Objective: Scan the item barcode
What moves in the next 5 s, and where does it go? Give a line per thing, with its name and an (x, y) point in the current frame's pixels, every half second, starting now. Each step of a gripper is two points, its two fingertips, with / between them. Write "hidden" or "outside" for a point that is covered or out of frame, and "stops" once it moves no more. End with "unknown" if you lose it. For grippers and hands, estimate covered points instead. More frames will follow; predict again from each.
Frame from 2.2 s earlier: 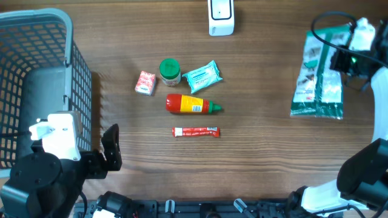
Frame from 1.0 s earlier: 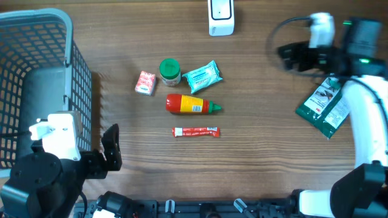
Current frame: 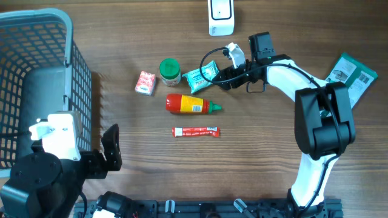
teal wipes packet: (202, 76) (199, 77) (202, 74) (215, 80) (223, 84) (223, 84) (219, 75) (238, 84) (239, 85) (240, 84) (226, 86)
robot's right gripper: (213, 81)/(225, 74) (208, 79)/(213, 76) (214, 73)/(214, 73) (226, 53)/(226, 53) (226, 85)/(240, 87) (224, 89)/(236, 90) (221, 82)/(222, 82) (275, 83)/(276, 83) (257, 85)/(258, 85) (239, 86)/(240, 85) (207, 93)/(208, 93)

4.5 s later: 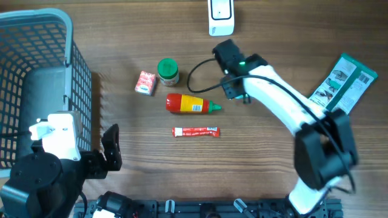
teal wipes packet: (240, 84) (226, 86) (213, 89) (211, 99) (212, 111) (210, 108) (206, 108) (206, 101) (207, 93) (198, 78) (187, 63)
robot's left gripper: (72, 124)/(117, 125) (72, 124)/(117, 125) (73, 124)/(117, 125) (154, 84)/(184, 101) (183, 82)/(192, 94) (195, 87)/(201, 93) (203, 87)/(207, 90) (196, 86)/(202, 89) (191, 86)/(199, 88) (194, 85)/(194, 85) (175, 65)/(175, 64)
robot's right gripper: (239, 86)/(240, 85) (207, 93)/(208, 93) (215, 91)/(215, 90) (220, 113)/(220, 113) (220, 116)/(220, 115) (218, 112)/(218, 111) (210, 109)/(210, 109) (210, 101)/(210, 100) (213, 92)/(213, 91) (213, 89)/(214, 83) (219, 72)/(231, 55)

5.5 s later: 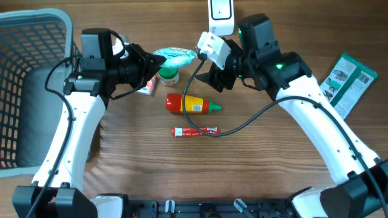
teal wipes packet: (175, 58) (175, 60) (174, 61) (183, 57) (209, 43) (225, 37) (233, 35) (244, 8) (246, 3) (241, 5) (233, 8)
robot's left gripper: (163, 61)/(164, 60) (165, 63)/(165, 62) (165, 63)/(166, 62) (140, 64)/(152, 42) (122, 86)/(148, 75) (118, 95)/(148, 92) stops
robot's right gripper: (197, 77)/(206, 53) (186, 74)/(190, 49) (185, 65)/(185, 60) (189, 63)/(190, 62) (218, 50)/(218, 50) (247, 43)/(247, 43) (247, 43)/(247, 43) (245, 14)/(247, 14) (246, 13)/(248, 12) (235, 19)/(236, 18) (235, 19)/(236, 18)

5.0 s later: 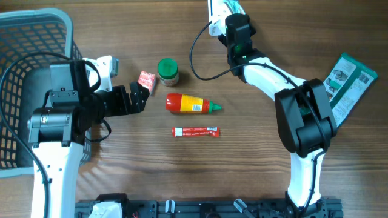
teal wipes packet: (233, 8) (280, 14) (342, 64) (350, 76) (345, 77) (341, 77) stops
red sauce bottle with yellow label: (192, 104) (192, 104) (192, 104) (192, 104) (192, 104) (192, 104) (192, 104) (192, 104) (192, 104) (190, 100) (195, 81)
robot's right gripper: (235, 19)/(236, 18) (270, 32)/(271, 32) (359, 68)/(361, 70) (316, 57)/(345, 64) (241, 87)/(254, 71) (218, 101)/(228, 79) (213, 112)/(218, 89) (206, 116)/(208, 95) (205, 113)/(205, 100) (204, 111)/(204, 102) (201, 100)/(202, 92)

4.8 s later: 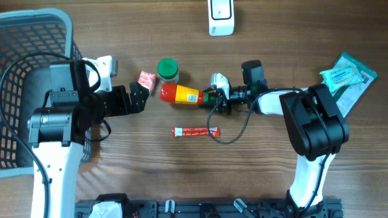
red sauce bottle with yellow label: (187, 95) (207, 61) (211, 58) (221, 32) (237, 10) (239, 4) (227, 10) (222, 12) (222, 10) (244, 4) (231, 4)
robot's right gripper: (200, 104)/(201, 95) (219, 74)/(224, 66) (232, 70)/(234, 56) (239, 45)/(247, 34) (233, 14)/(238, 7) (245, 23)/(245, 14) (234, 25)/(234, 17) (229, 30)/(230, 22) (232, 28)/(234, 21) (246, 18)/(250, 13) (233, 20)/(236, 14)

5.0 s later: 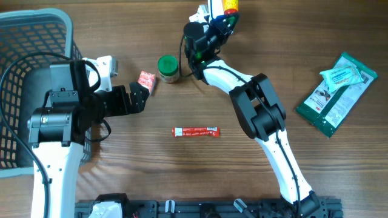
red sauce bottle with yellow label: (231, 4) (246, 3) (263, 2) (297, 17) (349, 58) (364, 80) (355, 103) (351, 114) (352, 119) (354, 124) (354, 124)
robot's right gripper: (233, 20)/(236, 14) (231, 21)/(234, 15) (267, 6)/(273, 5) (284, 43)/(296, 37) (354, 73)/(364, 80) (354, 96)/(364, 104) (363, 90)/(378, 102) (345, 59)/(366, 80) (216, 58)/(238, 43) (178, 69)/(194, 51) (150, 55)/(169, 34)

